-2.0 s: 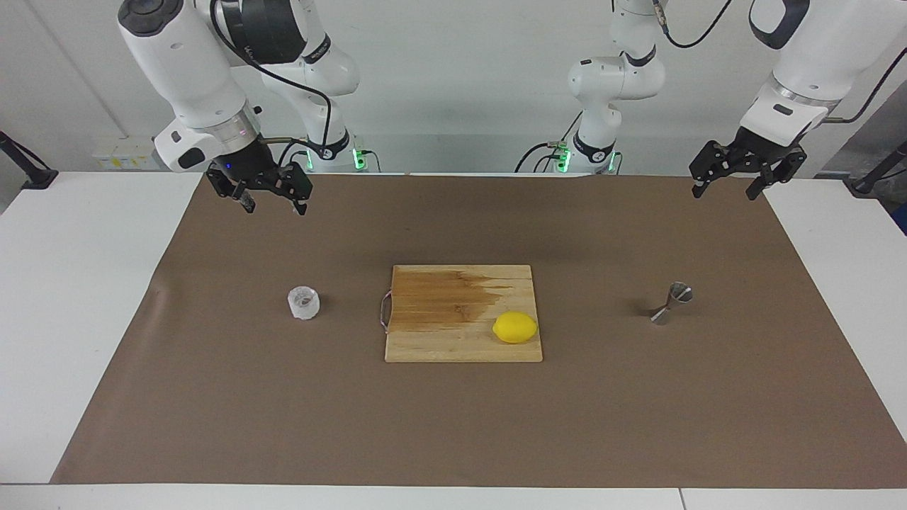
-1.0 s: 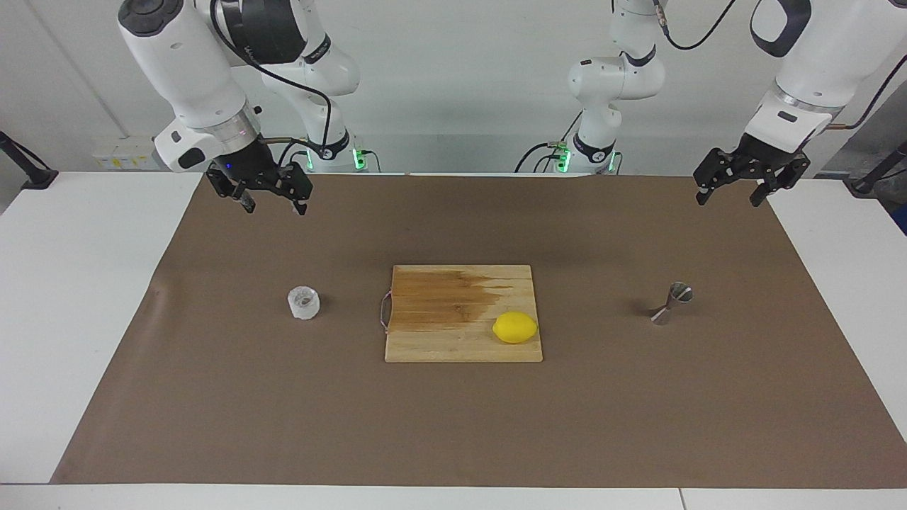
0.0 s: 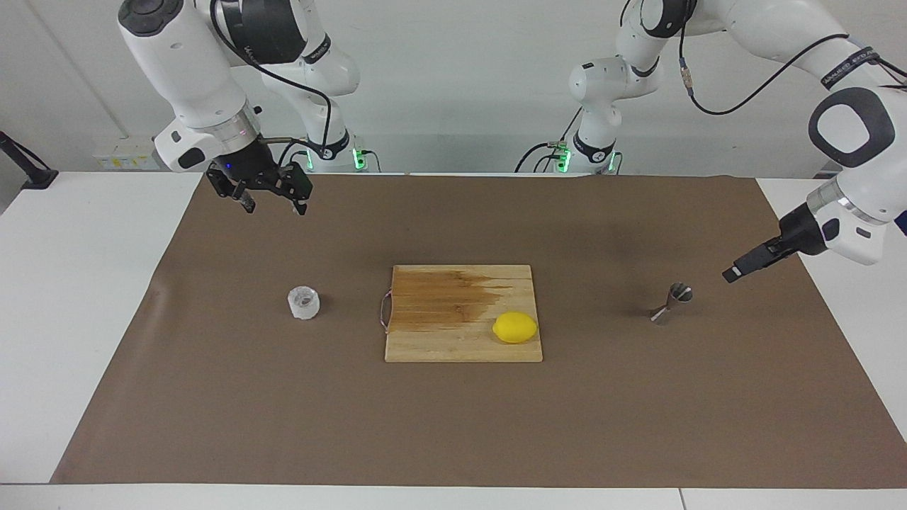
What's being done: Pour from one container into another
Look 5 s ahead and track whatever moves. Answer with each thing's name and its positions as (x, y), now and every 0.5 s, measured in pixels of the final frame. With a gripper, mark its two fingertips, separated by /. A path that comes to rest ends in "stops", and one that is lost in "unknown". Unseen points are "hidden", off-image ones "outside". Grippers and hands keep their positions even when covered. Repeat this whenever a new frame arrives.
metal jigger: (670, 303) (670, 303) (670, 303) (670, 303) (670, 303) (670, 303) (670, 303) (670, 303) (669, 301) (670, 299) (638, 293)
robot's left gripper: (733, 279)/(759, 266) (732, 316)/(738, 288) (739, 333)/(727, 298) (722, 341)/(705, 305) (703, 325)/(686, 291) (693, 323)/(674, 289) (682, 323)/(664, 289) (676, 323)/(658, 291) (667, 314)/(661, 304) (668, 311)/(664, 303) (637, 306)/(633, 297)

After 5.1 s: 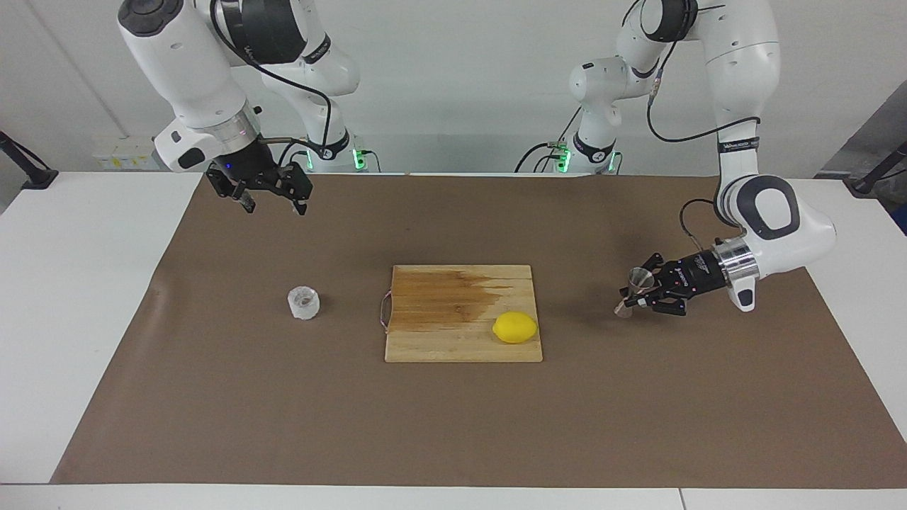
metal jigger: (632, 292) (564, 289) (500, 289) (468, 290) (465, 292) (456, 295) stops
robot's left gripper: (630, 305)/(626, 296) (564, 304)/(561, 296) (495, 302)/(493, 293) (465, 303)/(463, 295) (457, 308)/(454, 299) (452, 309)/(450, 301) (455, 315)/(448, 290) (464, 316)/(456, 283) (483, 306)/(483, 276) (520, 281)/(532, 259) (578, 272)/(603, 252)

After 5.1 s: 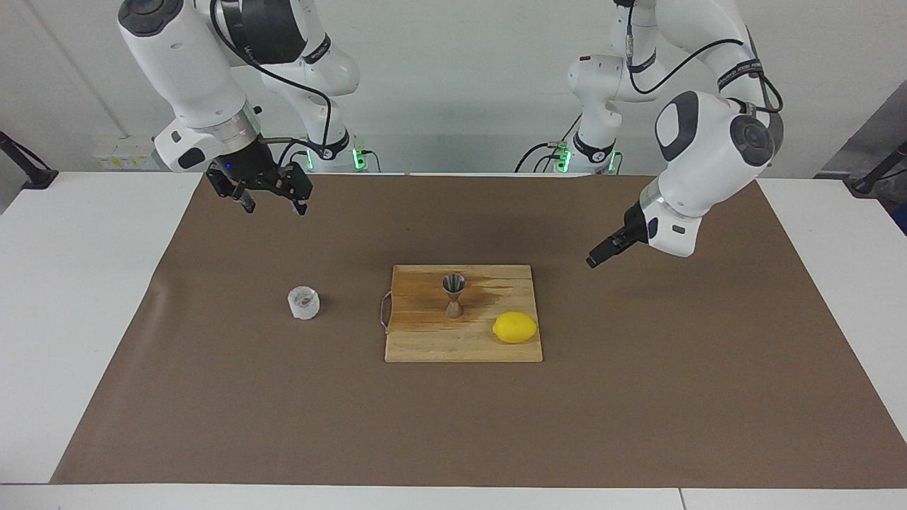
robot's left gripper: (592, 265)/(620, 247) (657, 240)/(697, 233) (676, 208)/(725, 209) (685, 201)/(736, 203) (681, 199)/(732, 201) stops
robot's right gripper: (254, 208)/(302, 210) (254, 208)/(302, 210) (254, 208)/(302, 210) (242, 217)/(291, 207) (234, 274)/(273, 244) (269, 311)/(289, 275) (282, 305)/(296, 269) (305, 317)/(314, 284) (304, 318)/(313, 285) (311, 315)/(316, 296) (319, 320)/(324, 302)

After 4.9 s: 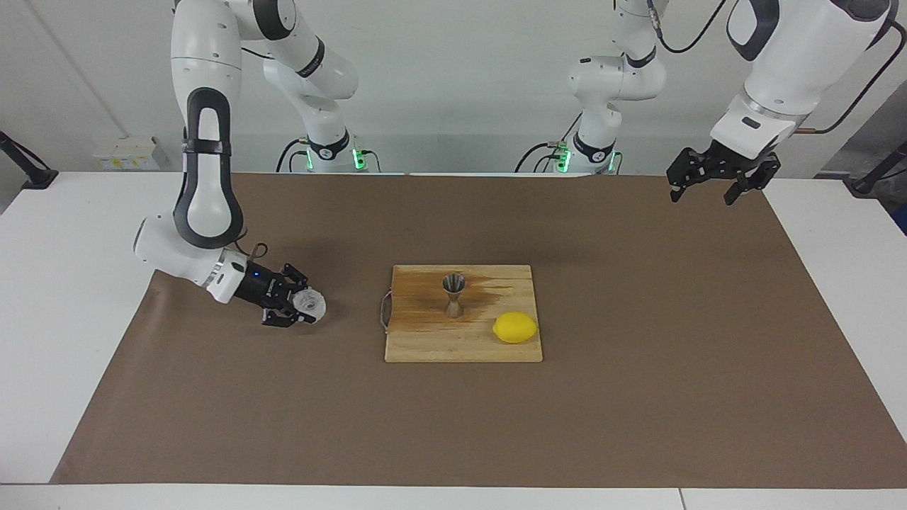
small clear glass: (309, 305) (358, 299) (410, 290) (432, 283) (430, 282) (429, 283) (429, 283) (433, 283) (434, 283) (428, 284) (393, 293)
robot's right gripper: (315, 320)/(320, 302) (362, 313)/(369, 293) (414, 307)/(422, 287) (429, 300)/(434, 282) (430, 297)/(431, 280) (429, 298)/(428, 282) (430, 299)/(429, 283) (434, 298)/(432, 282) (438, 296)/(438, 280) (429, 301)/(432, 284) (394, 312)/(400, 293)

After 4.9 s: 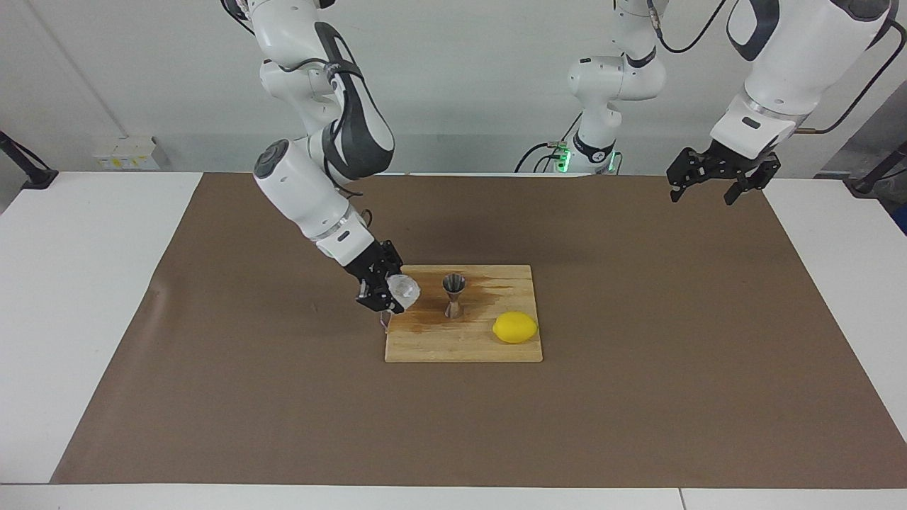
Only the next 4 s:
small clear glass: (401, 292) (346, 297) (310, 299) (300, 300) stops
robot's right gripper: (401, 311)/(406, 292) (346, 317)/(353, 298) (309, 315)/(315, 298) (299, 318)/(312, 285) (304, 295)/(325, 260) (282, 289)/(315, 262) (252, 253)/(296, 240) (225, 205)/(273, 206) (223, 186)/(272, 187)

